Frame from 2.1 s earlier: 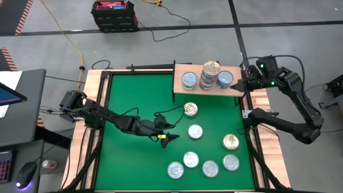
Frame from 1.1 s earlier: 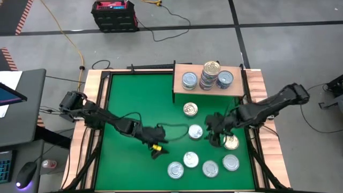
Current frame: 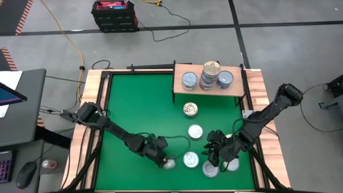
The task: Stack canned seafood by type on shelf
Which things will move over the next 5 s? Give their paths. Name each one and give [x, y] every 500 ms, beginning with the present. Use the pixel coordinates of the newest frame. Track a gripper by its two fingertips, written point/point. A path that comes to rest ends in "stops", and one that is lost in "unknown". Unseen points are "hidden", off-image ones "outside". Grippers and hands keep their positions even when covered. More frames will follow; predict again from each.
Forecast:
silver can: [168, 163] [174, 140] [179, 117] [184, 99] hidden hidden hidden hidden hidden hidden hidden
gold-lidded can with blue label: [190, 110] [190, 110] [190, 110] [190, 110] [190, 110] [190, 110] [186, 114] [182, 118] [179, 121] stops
robot's left gripper: [162, 147]/[166, 155] [153, 131]/[157, 139] [172, 112]/[180, 119] [172, 108]/[181, 115] [175, 125]/[180, 133] [173, 131]/[178, 139] [159, 120]/[165, 128] [159, 124]/[164, 133] [165, 125]/[169, 133] [173, 115]/[176, 117] [172, 117]/[173, 117]
robot's right gripper: [202, 154]/[204, 148] [201, 153]/[203, 148] [194, 144]/[197, 140] [199, 139]/[203, 135] [200, 137]/[204, 134] [191, 119]/[197, 114] [190, 113]/[197, 109] [181, 124]/[186, 118] [185, 125]/[190, 119] [191, 136]/[196, 129] [195, 136]/[199, 130]

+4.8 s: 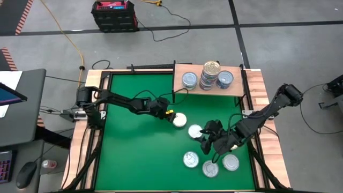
gold-lidded can with blue label: [179, 121] [176, 124] [168, 121] [163, 119] [163, 118] [163, 118] [168, 120] [185, 101] [197, 70] [201, 64] [203, 63]
robot's left gripper: [172, 116]/[175, 117] [171, 120]/[171, 120] [160, 119]/[160, 119] [151, 112]/[152, 113] [159, 116]/[167, 122] [160, 116]/[169, 121] [168, 118]/[171, 123] [183, 98]/[184, 105] [197, 64]/[197, 73] [202, 63]/[201, 69] [203, 64]/[202, 70]
robot's right gripper: [195, 139]/[200, 132] [193, 136]/[198, 129] [191, 135]/[196, 128] [190, 132]/[194, 126] [188, 130]/[192, 124] [190, 135]/[193, 128] [194, 138]/[197, 129] [207, 135]/[209, 127] [202, 120]/[206, 115] [200, 110]/[205, 106] [215, 80]/[219, 80]

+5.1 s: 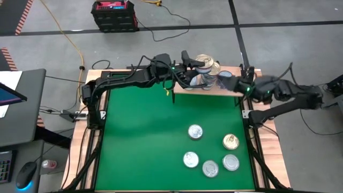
gold-lidded can with blue label: [204, 63] [203, 61] [203, 58] [203, 62] [206, 57] [215, 62] [213, 64] stops
robot's left gripper: [204, 64]/[203, 70] [204, 62]/[203, 68] [203, 59]/[203, 65] [204, 64]/[203, 70] [204, 62]/[203, 72] [202, 57]/[204, 70] [195, 56]/[198, 65] [197, 59]/[199, 69] [199, 61]/[200, 72] [202, 61]/[204, 73] [202, 60]/[204, 71]
robot's right gripper: [217, 76]/[220, 77] [212, 62]/[213, 65] [206, 60]/[207, 66] [207, 58]/[208, 63] [210, 55]/[211, 59] [219, 60]/[221, 64] [216, 61]/[219, 65] [213, 63]/[217, 67] [213, 65]/[217, 69] [215, 66]/[219, 70] [217, 66]/[221, 70]

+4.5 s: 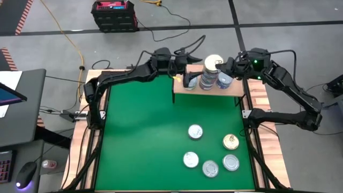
silver can with red label: [195, 132] [195, 132] [195, 132] [195, 132] [195, 132] [195, 132] [184, 134] [181, 134] [181, 134] [179, 131] [172, 117]
robot's left gripper: [202, 61]/[204, 73] [202, 60]/[204, 71] [199, 69]/[199, 82] [196, 111]/[196, 119] [184, 130]/[186, 137] [178, 132]/[181, 139] [177, 132]/[180, 138] [175, 126]/[179, 131] [178, 130]/[178, 130] [174, 125]/[174, 125] [165, 120]/[165, 120]
robot's right gripper: [215, 66]/[219, 70] [217, 66]/[221, 70] [220, 84]/[224, 85] [204, 112]/[209, 108] [210, 136]/[214, 128] [209, 138]/[214, 131] [190, 143]/[193, 135] [195, 144]/[198, 135] [195, 144]/[198, 136] [194, 147]/[197, 139] [194, 147]/[197, 139]

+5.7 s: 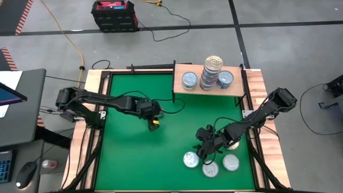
silver can with red label: [156, 112] [151, 112] [149, 114] [160, 124] [183, 116] [185, 103] [187, 104] [187, 106] [187, 108] [196, 107] [211, 102]
robot's left gripper: [155, 113]/[158, 120] [149, 105]/[150, 115] [147, 111]/[146, 117] [159, 121]/[159, 125] [182, 115]/[182, 118] [185, 102]/[184, 102] [186, 104]/[186, 103] [186, 105]/[186, 105] [186, 106]/[186, 107] [186, 95]/[186, 98] [186, 97]/[186, 101]
robot's right gripper: [194, 147]/[197, 139] [191, 146]/[195, 139] [188, 142]/[192, 135] [187, 137]/[190, 130] [198, 126]/[200, 120] [196, 114]/[197, 110] [194, 112]/[194, 109] [193, 103]/[193, 102] [192, 104]/[192, 103] [198, 107]/[199, 106] [216, 98]/[217, 98]

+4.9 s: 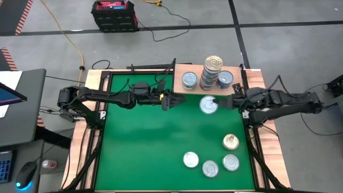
silver can with red label: [208, 105] [221, 92] [229, 82] [231, 75] [226, 75] stops
robot's left gripper: [186, 97]/[186, 100] [186, 98]/[186, 102] [186, 99]/[186, 103] [186, 98]/[186, 102] [186, 98]/[186, 102] [186, 98]/[186, 102] [184, 114]/[183, 122] [180, 135]/[181, 144] [181, 137]/[182, 146] [183, 151]/[186, 158] [184, 149]/[186, 153]
robot's right gripper: [213, 101]/[214, 101] [225, 89]/[227, 90] [235, 77]/[238, 79] [234, 73]/[237, 76] [229, 72]/[232, 74] [228, 75]/[232, 79] [229, 82]/[233, 84] [226, 86]/[228, 85] [214, 108]/[213, 101] [209, 128]/[208, 120] [202, 142]/[202, 134]

